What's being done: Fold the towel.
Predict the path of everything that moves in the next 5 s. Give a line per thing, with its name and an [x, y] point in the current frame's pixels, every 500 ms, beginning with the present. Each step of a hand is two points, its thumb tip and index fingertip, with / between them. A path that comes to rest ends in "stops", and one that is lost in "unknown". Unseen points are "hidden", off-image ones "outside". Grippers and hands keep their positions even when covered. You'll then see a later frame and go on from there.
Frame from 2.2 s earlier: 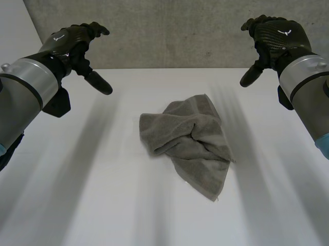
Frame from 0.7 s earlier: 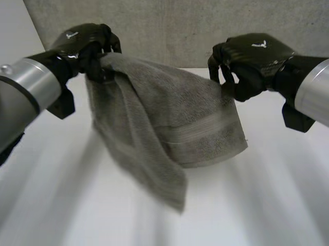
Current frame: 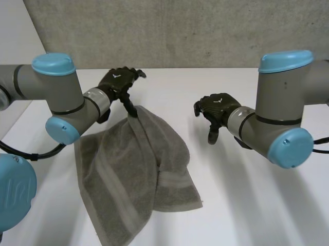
gray towel: [135, 172] [135, 172] [134, 167] [134, 162] [134, 157] [132, 154] [133, 153] [136, 156] [139, 159] stops
left robot hand: [135, 115]/[144, 76] [112, 158]/[126, 112] [100, 154]/[112, 118] [87, 150]/[97, 125] [75, 146]/[82, 131] [72, 144]/[79, 130] [71, 143]/[78, 129] [73, 143]/[80, 129] [75, 143]/[82, 129] stops
right robot hand: [211, 142]/[197, 115] [200, 194]/[174, 158] [192, 196]/[167, 161] [184, 197]/[159, 164] [176, 198]/[151, 167] [188, 190]/[168, 164] [194, 182]/[179, 160] [193, 176]/[179, 156] [192, 170]/[179, 152] [193, 171]/[181, 153] [197, 181]/[184, 161]

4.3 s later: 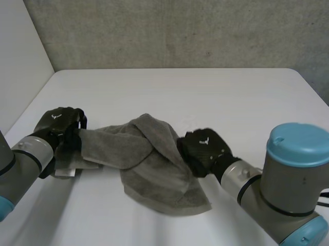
gray towel: [140, 161] [140, 161] [140, 161] [140, 161] [140, 161] [140, 161] [141, 149] [143, 118] [146, 96] [155, 108] [165, 121]
left robot hand: [76, 143]/[83, 129] [77, 144]/[84, 130] [77, 145]/[85, 131] [78, 146]/[85, 132] [78, 145]/[86, 131] [79, 145]/[86, 130] [78, 131]/[85, 116] [77, 100]/[83, 83] [76, 77]/[82, 60] [80, 90]/[87, 75] [84, 103]/[91, 89]
right robot hand: [191, 167]/[179, 150] [196, 177]/[182, 158] [200, 187]/[186, 166] [204, 197]/[189, 174] [194, 196]/[181, 171] [188, 196]/[175, 169] [187, 174]/[174, 148] [195, 120]/[181, 99] [200, 84]/[184, 67] [194, 121]/[176, 100] [188, 157]/[168, 134]

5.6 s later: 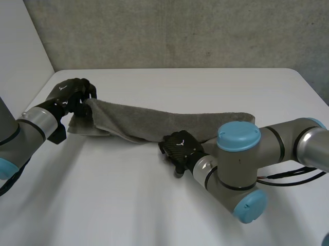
gray towel: [171, 129] [171, 129] [171, 129] [173, 132] [176, 136] [175, 104] [166, 68] [159, 126] [164, 128] stops
left robot hand: [87, 113]/[95, 99] [88, 113]/[95, 99] [89, 114]/[96, 100] [93, 120]/[100, 106] [96, 126]/[105, 113] [99, 131]/[109, 118] outside [94, 151]/[104, 136] [92, 132]/[100, 120] [91, 126]/[100, 94] [117, 141]/[125, 107]
right robot hand: [178, 175]/[162, 151] [177, 174]/[163, 145] [177, 162]/[163, 143] [206, 144]/[193, 128] [235, 126]/[222, 113] [259, 111]/[246, 100] outside [252, 125]/[242, 115] [265, 133]/[258, 125] [259, 139]/[251, 130] [256, 142]/[249, 132]

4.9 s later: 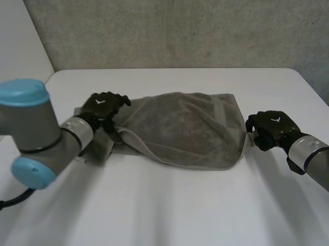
gray towel: [166, 130] [166, 129] [163, 129] [166, 132] [170, 143] [172, 139] [173, 131] [170, 129] [170, 131] [170, 132] [208, 135]
left robot hand: [120, 142]/[130, 104] [106, 138]/[107, 117] [89, 136]/[91, 123] [74, 163]/[92, 142] [82, 158]/[100, 141] [101, 132]/[114, 116] [112, 115]/[124, 99] [102, 103]/[121, 72] [86, 114]/[103, 78] [82, 150]/[101, 113] [79, 155]/[100, 116]
right robot hand: [257, 142]/[249, 132] [256, 144]/[249, 135] [255, 143]/[248, 133] [281, 128]/[273, 117] [288, 133]/[277, 125] [272, 121]/[264, 112] [263, 117]/[256, 107] [263, 94]/[254, 58] [264, 120]/[249, 86] [266, 148]/[255, 132] [315, 127]/[305, 109]

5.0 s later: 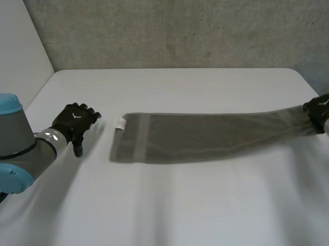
gray towel: [208, 135] [178, 139] [176, 139] [176, 139] [174, 138] [177, 139] [177, 139] [152, 140] [152, 144] stops
left robot hand: [79, 155]/[100, 116] [80, 138]/[101, 95] [103, 143]/[126, 100] [118, 149]/[141, 105] [112, 132]/[128, 83] [115, 133]/[131, 85] [118, 137]/[135, 89] [113, 127]/[128, 78] [118, 126]/[132, 77] [115, 117]/[125, 63] [113, 108]/[117, 49]
right robot hand: [315, 127]/[305, 109] [149, 140]/[135, 122] [215, 151]/[193, 116] [213, 157]/[199, 138] [146, 153]/[130, 132] [216, 147]/[201, 120] [229, 162]/[215, 140] [129, 171]/[116, 158] [170, 147]/[142, 114] [192, 127]/[174, 86] [215, 107]/[206, 57]

